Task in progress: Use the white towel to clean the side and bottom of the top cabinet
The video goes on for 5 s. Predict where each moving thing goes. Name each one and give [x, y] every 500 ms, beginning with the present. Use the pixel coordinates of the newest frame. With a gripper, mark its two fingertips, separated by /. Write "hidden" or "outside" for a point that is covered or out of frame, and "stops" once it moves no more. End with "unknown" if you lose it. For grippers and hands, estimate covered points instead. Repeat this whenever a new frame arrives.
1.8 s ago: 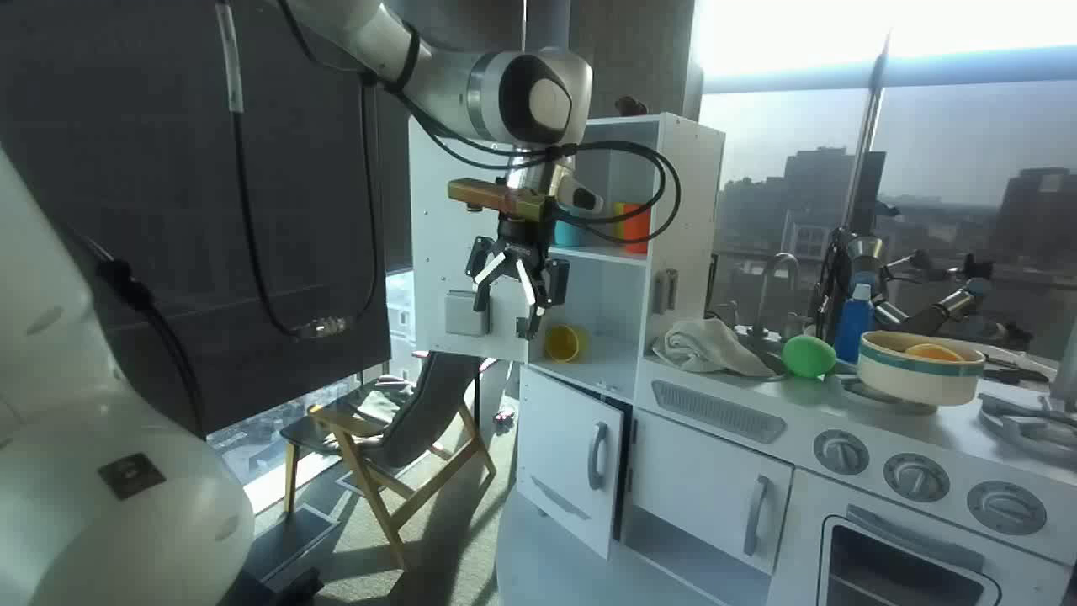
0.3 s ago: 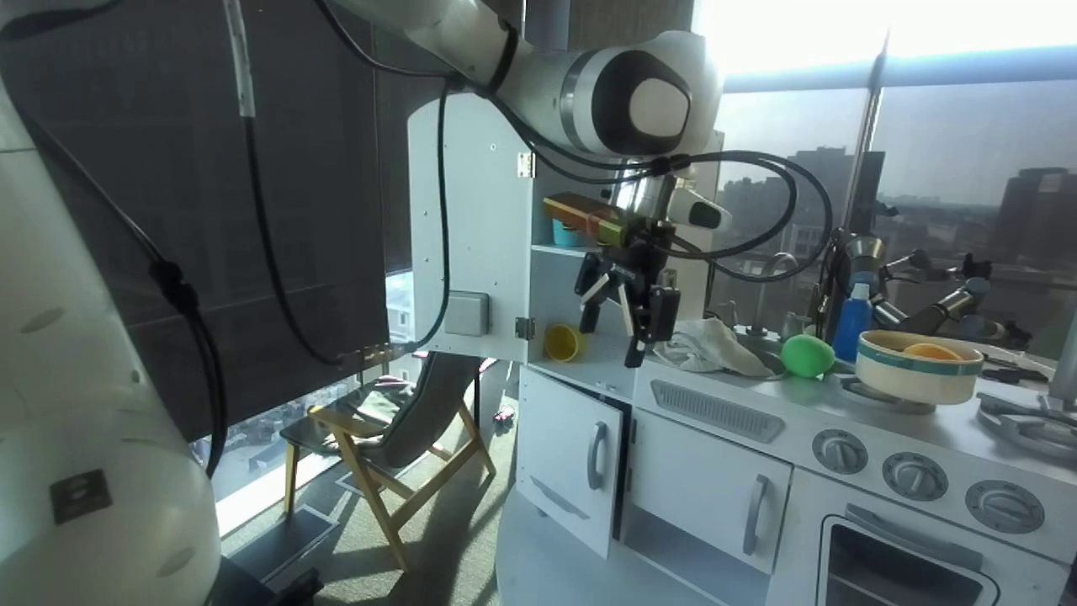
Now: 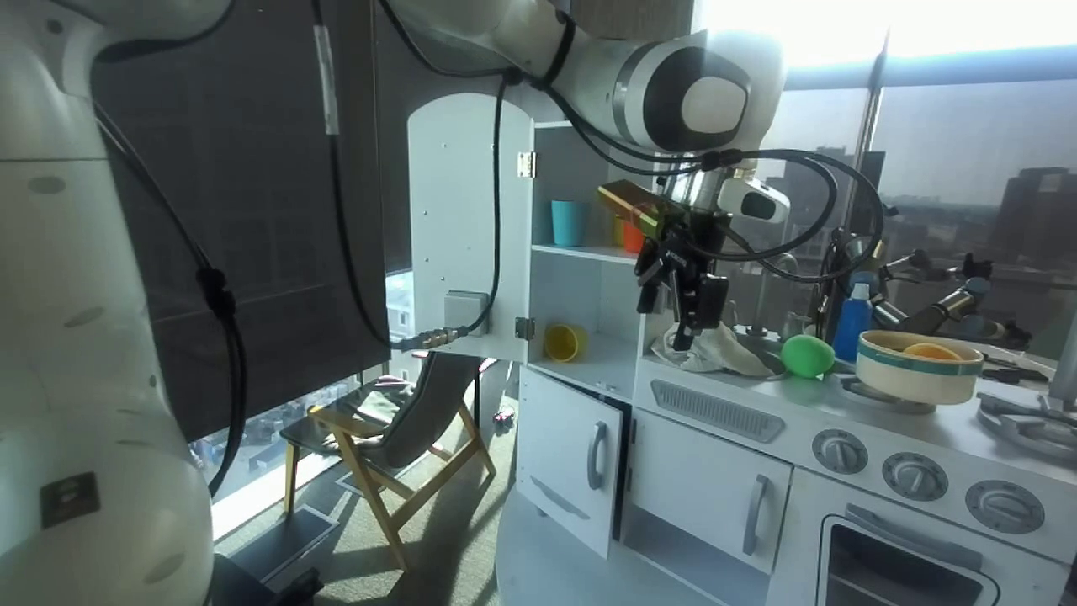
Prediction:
white towel: [707, 348] [707, 348] [707, 348] [707, 347] [708, 346] [709, 344] [711, 321] [707, 290] [702, 268] [704, 230] [703, 219]
gripper: [683, 350]/[648, 316] [735, 354]/[710, 322] [749, 352]/[729, 322] [728, 360]/[712, 332] [720, 356]/[714, 344] [723, 342]/[722, 339] [716, 297]/[716, 294] [706, 242]/[706, 239] [682, 221]/[684, 217] [692, 184]/[693, 180] [694, 164]/[695, 160]

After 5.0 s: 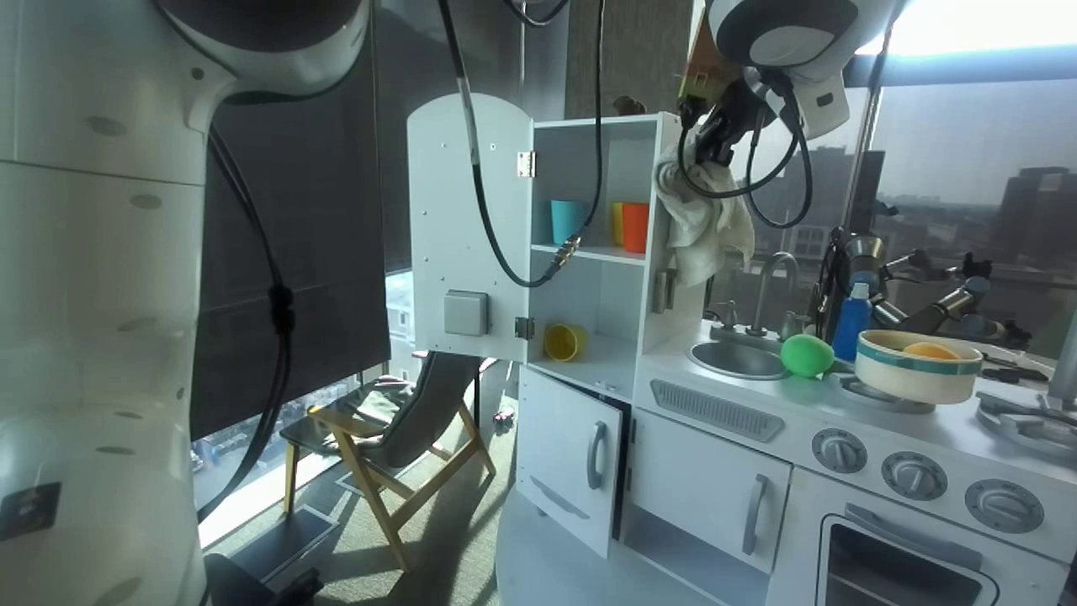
white towel: [703, 219] [705, 246] [697, 293] [705, 274] [710, 259] [697, 272] [690, 303] [680, 328] [670, 352] [656, 372] [635, 382]
gripper: [694, 164]/[695, 160] [682, 198]/[683, 194] [680, 251]/[681, 248] [687, 248]/[687, 245] [694, 209]/[694, 205] [673, 231]/[673, 227] [670, 263]/[670, 260] [688, 275]/[687, 272] [691, 290]/[689, 287] [651, 313]/[649, 311] [605, 335]/[602, 333]

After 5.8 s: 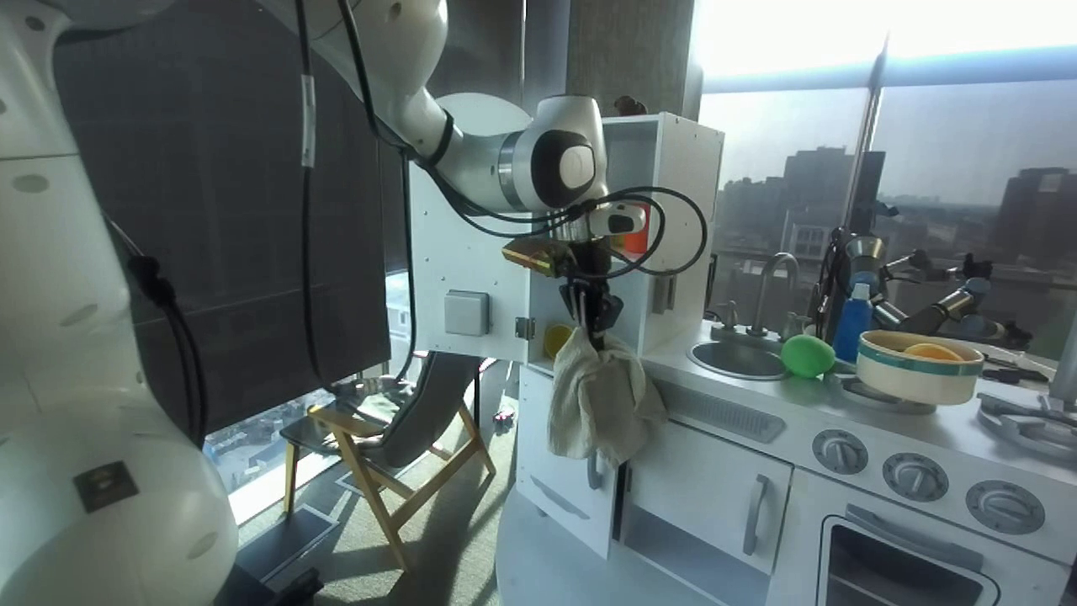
white towel: [602, 399] [590, 417] [602, 401] [597, 369] [593, 391] [590, 399] [590, 399] [594, 398] [595, 396] [592, 397] [583, 396]
gripper: [598, 350]/[594, 348] [582, 375]/[579, 373] [609, 344]/[606, 343] [604, 317]/[600, 316] [600, 353]/[596, 352] [585, 370]/[582, 369] [584, 370]/[581, 369] [611, 372]/[608, 371] [617, 374]/[614, 373] [611, 373]/[608, 373] [598, 370]/[595, 370]

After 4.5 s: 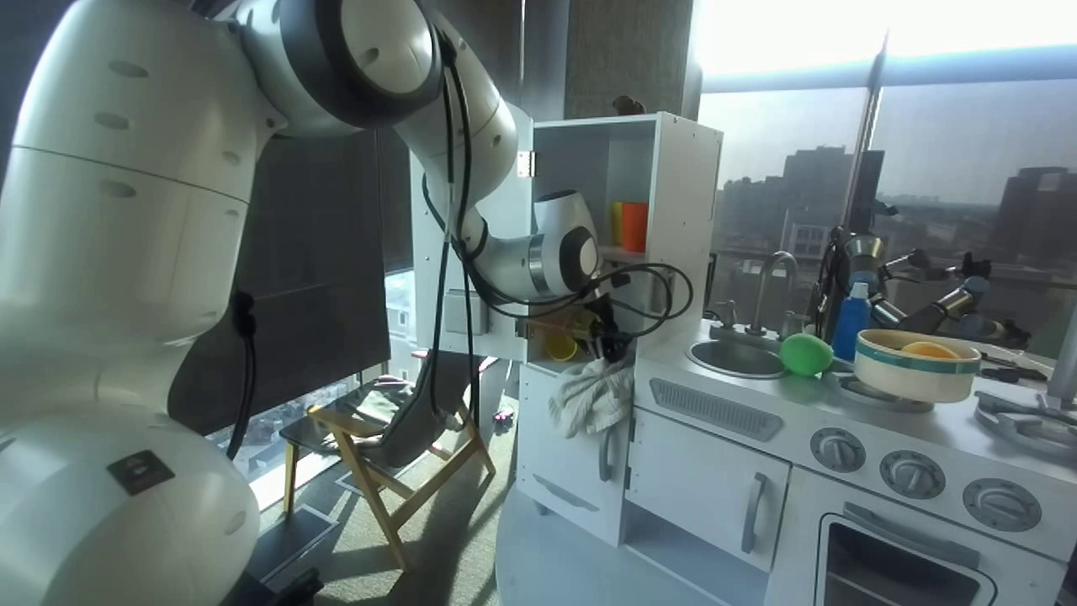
white towel: [592, 397] [583, 396] [575, 396] [569, 396] [572, 399] [580, 371] [588, 344] [609, 319] [710, 292] [757, 302] [736, 315]
gripper: [612, 373]/[608, 373] [600, 371]/[596, 370] [567, 365]/[563, 364] [566, 364]/[562, 363] [574, 366]/[571, 365] [585, 368]/[581, 367] [593, 294]/[590, 293] [604, 248]/[600, 248] [709, 218]/[705, 217] [760, 237]/[756, 236] [747, 268]/[743, 266]

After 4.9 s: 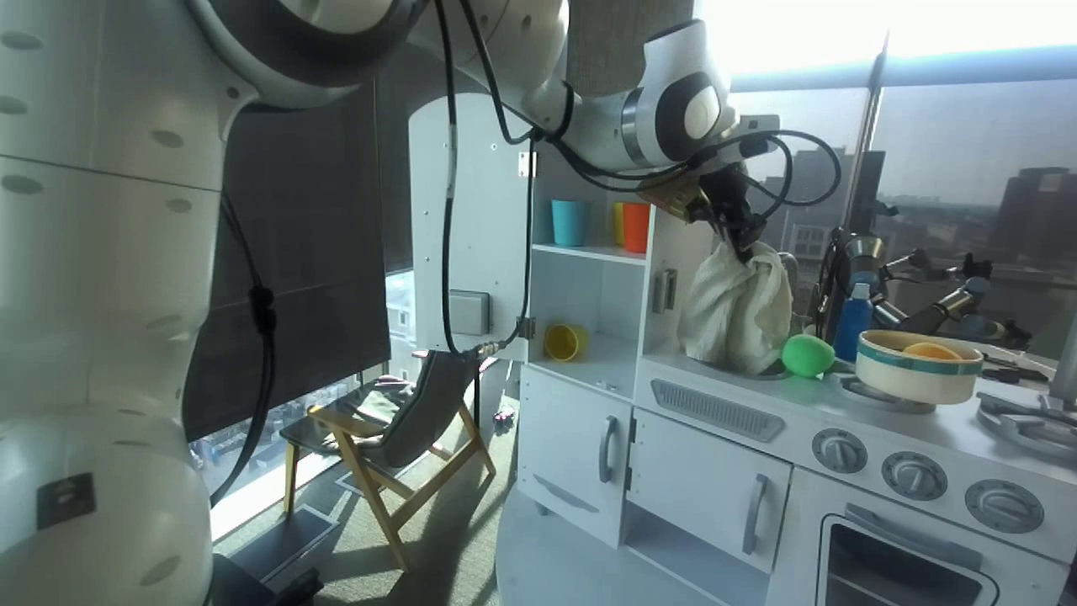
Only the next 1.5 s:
white towel: [735, 313] [739, 324] [738, 337] [737, 349]
gripper: [745, 259]/[742, 257] [755, 286]/[752, 285] [761, 290]/[737, 281] [763, 271]/[717, 266]

